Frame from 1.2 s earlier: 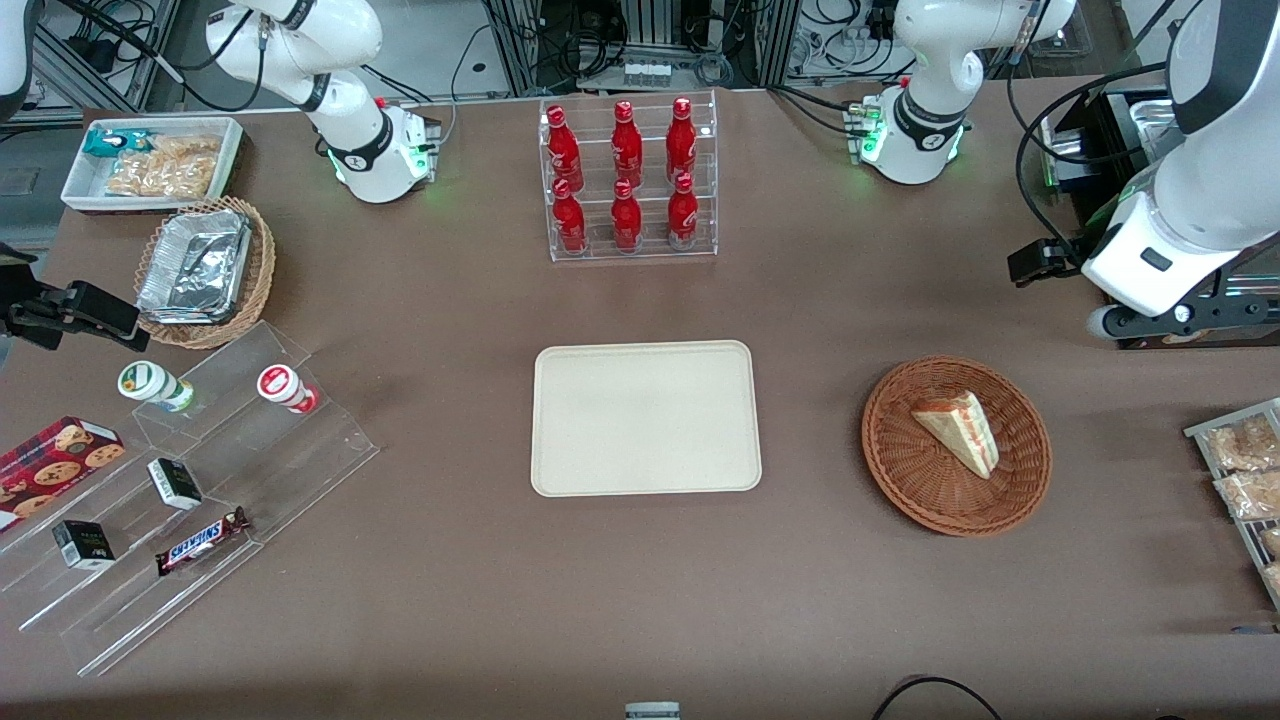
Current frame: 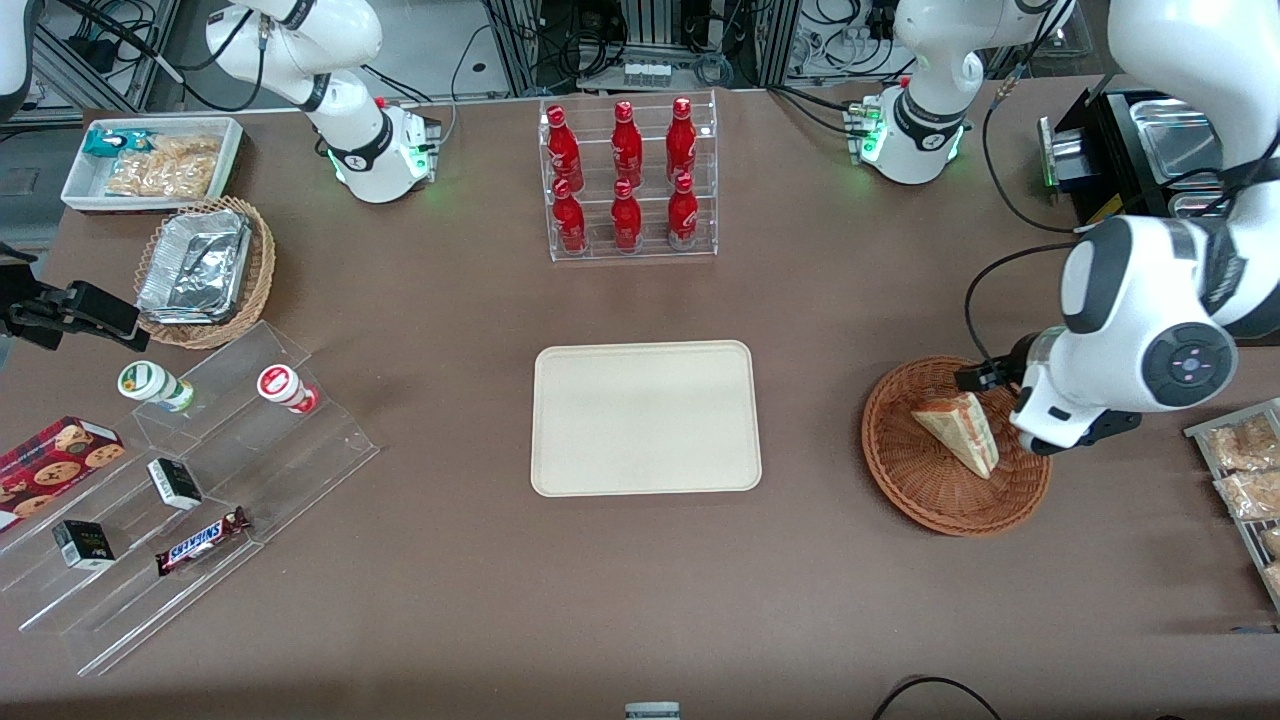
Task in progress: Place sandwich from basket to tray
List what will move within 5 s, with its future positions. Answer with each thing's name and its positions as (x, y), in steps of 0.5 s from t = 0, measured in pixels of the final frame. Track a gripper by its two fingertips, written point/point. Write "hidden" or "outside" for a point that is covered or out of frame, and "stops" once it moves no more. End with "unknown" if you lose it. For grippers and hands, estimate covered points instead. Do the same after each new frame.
triangular sandwich: (960, 430) (960, 430) (960, 430) (957, 428) (904, 434) hidden hidden (640, 404) stops
gripper: (968, 371)/(1030, 351) (945, 405)/(995, 377) (942, 425)/(985, 395) (945, 419)/(965, 402) (896, 413)/(909, 407) (760, 383)/(770, 382) (670, 384)/(682, 383) (638, 372)/(655, 370) (626, 394)/(667, 389) (667, 418)/(725, 404) (844, 370)/(916, 356)

